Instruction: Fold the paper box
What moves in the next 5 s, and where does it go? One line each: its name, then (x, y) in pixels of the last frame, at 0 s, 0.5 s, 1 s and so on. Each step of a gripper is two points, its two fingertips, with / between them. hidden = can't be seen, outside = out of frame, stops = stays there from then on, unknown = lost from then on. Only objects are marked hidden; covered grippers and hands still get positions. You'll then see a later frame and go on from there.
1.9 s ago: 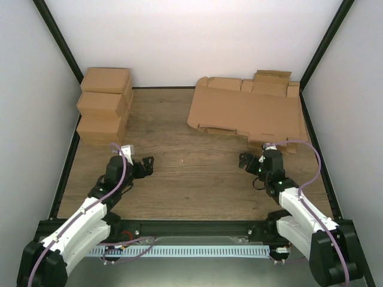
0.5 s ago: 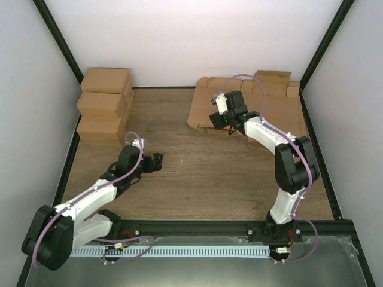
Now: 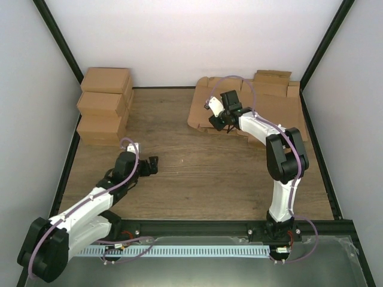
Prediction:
flat brown cardboard box blank: (249, 111) (249, 111) (249, 111) (249, 111) (249, 111) (249, 111) (249, 111) (249, 111) (250, 109) (251, 106) (255, 101)
robot's right gripper: (210, 121)/(215, 116) (210, 125)/(214, 121) (210, 128)/(215, 123) (204, 129)/(210, 121) (210, 127)/(217, 119) (212, 125)/(218, 118) (210, 128)/(215, 122) (213, 123)/(216, 120) (211, 124)/(214, 121) (211, 121)/(211, 121) (232, 93)/(232, 93)

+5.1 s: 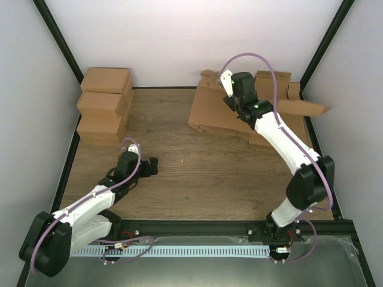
flat brown cardboard box blank: (260, 97) (201, 121) (187, 142) (189, 144) (190, 145) (190, 144) (190, 143) (190, 142) (186, 142) (183, 143) (183, 144)
robot's left gripper: (138, 161)/(158, 159) (134, 160)/(154, 156) (123, 164)/(138, 152) (122, 163)/(137, 149) (129, 167)/(145, 156) (137, 170)/(152, 160) (138, 172)/(155, 163) (139, 164)/(155, 156) (129, 132)/(148, 129) (145, 124)/(164, 134) (146, 110)/(164, 125)
robot's right gripper: (234, 88)/(234, 88) (175, 155)/(184, 141) (193, 167)/(213, 157) (222, 158)/(242, 162) (235, 152)/(251, 160) (232, 147)/(247, 153) (229, 144)/(235, 146) (236, 145)/(237, 145) (232, 134)/(232, 134) (230, 143)/(230, 143) (229, 144)/(229, 144)

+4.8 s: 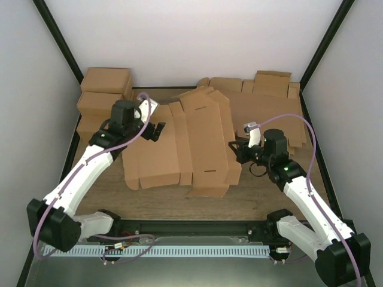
robot's left gripper: (145, 111)/(165, 124) (148, 111)/(163, 128) (150, 112)/(161, 126) (149, 104)/(161, 118) (152, 108)/(161, 119) (164, 115)/(164, 116) (165, 120)/(167, 123) (130, 107)/(153, 116) (111, 150)/(126, 138) (113, 157)/(126, 145) (123, 161)/(132, 152)

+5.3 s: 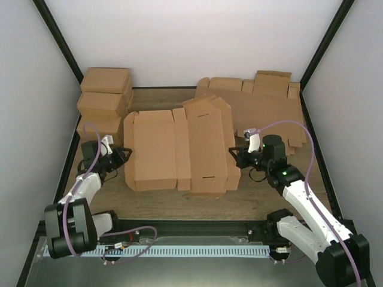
flat brown cardboard box blank: (183, 148) (185, 146) (188, 146) (188, 147) (190, 149) (187, 147) (186, 145) (185, 144) (182, 142) (186, 147) (197, 159)
robot's left gripper: (128, 152)/(131, 150) (132, 140)/(133, 139) (149, 137)/(149, 137) (154, 137)/(155, 137) (157, 140)/(157, 140) (152, 140)/(152, 140) (149, 143)/(150, 143) (141, 140)/(151, 146) (129, 117)/(146, 123) (150, 111)/(167, 115) (144, 128)/(162, 130)
robot's right gripper: (229, 150)/(230, 150) (230, 150)/(230, 150) (230, 154)/(231, 154) (227, 157)/(230, 157) (226, 156)/(229, 156) (230, 139)/(234, 139) (232, 134)/(236, 134) (235, 125)/(235, 124) (234, 123)/(235, 123) (236, 122)/(236, 122) (238, 118)/(238, 118)

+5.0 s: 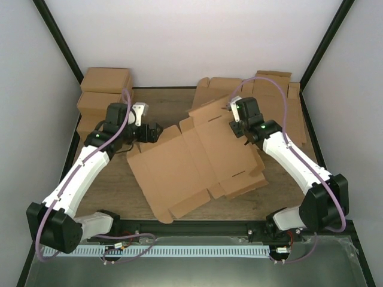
flat brown cardboard box blank: (197, 158) (201, 170) (211, 178) (216, 188) (215, 193) (215, 196) (214, 195) (211, 192) (211, 191) (208, 191) (206, 191)
robot's left gripper: (144, 126)/(162, 129) (142, 138)/(160, 137) (116, 127)/(136, 122) (129, 136)/(146, 133) (145, 149)/(159, 145) (163, 159)/(173, 152) (169, 161)/(177, 153) (170, 161)/(178, 154) (174, 159)/(184, 157) (177, 152)/(189, 156) (171, 152)/(187, 157)
robot's right gripper: (240, 119)/(240, 119) (210, 100)/(210, 100) (183, 136)/(184, 136) (177, 155)/(177, 155) (174, 171)/(174, 170) (173, 179)/(173, 176) (175, 194)/(179, 172) (186, 188)/(201, 166) (199, 184)/(210, 179) (210, 192)/(216, 192) (215, 200)/(215, 200)

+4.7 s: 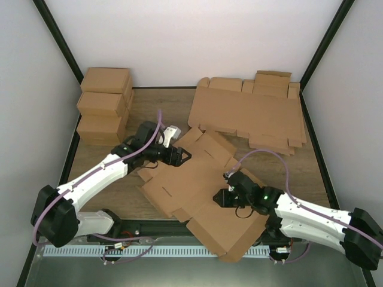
flat brown cardboard box blank: (206, 191) (207, 191) (207, 192) (208, 192) (209, 192) (211, 192) (208, 185) (204, 179) (204, 182) (206, 186) (209, 189)
robot's left gripper: (178, 151)/(191, 156) (163, 147)/(182, 151) (165, 149)/(179, 151) (164, 150)/(179, 153) (164, 152)/(178, 154) (173, 156)/(174, 156) (168, 149)/(168, 149) (163, 144)/(163, 144) (171, 145)/(171, 145) (176, 148)/(177, 149) (179, 150)/(180, 150)
robot's right gripper: (214, 198)/(217, 198) (215, 201)/(216, 201) (213, 202)/(213, 202) (212, 203)/(213, 203) (214, 203)/(214, 203) (216, 205)/(217, 205) (217, 206)/(217, 206) (210, 201)/(210, 201) (191, 197)/(191, 197) (183, 186)/(184, 186) (196, 143)/(202, 148)

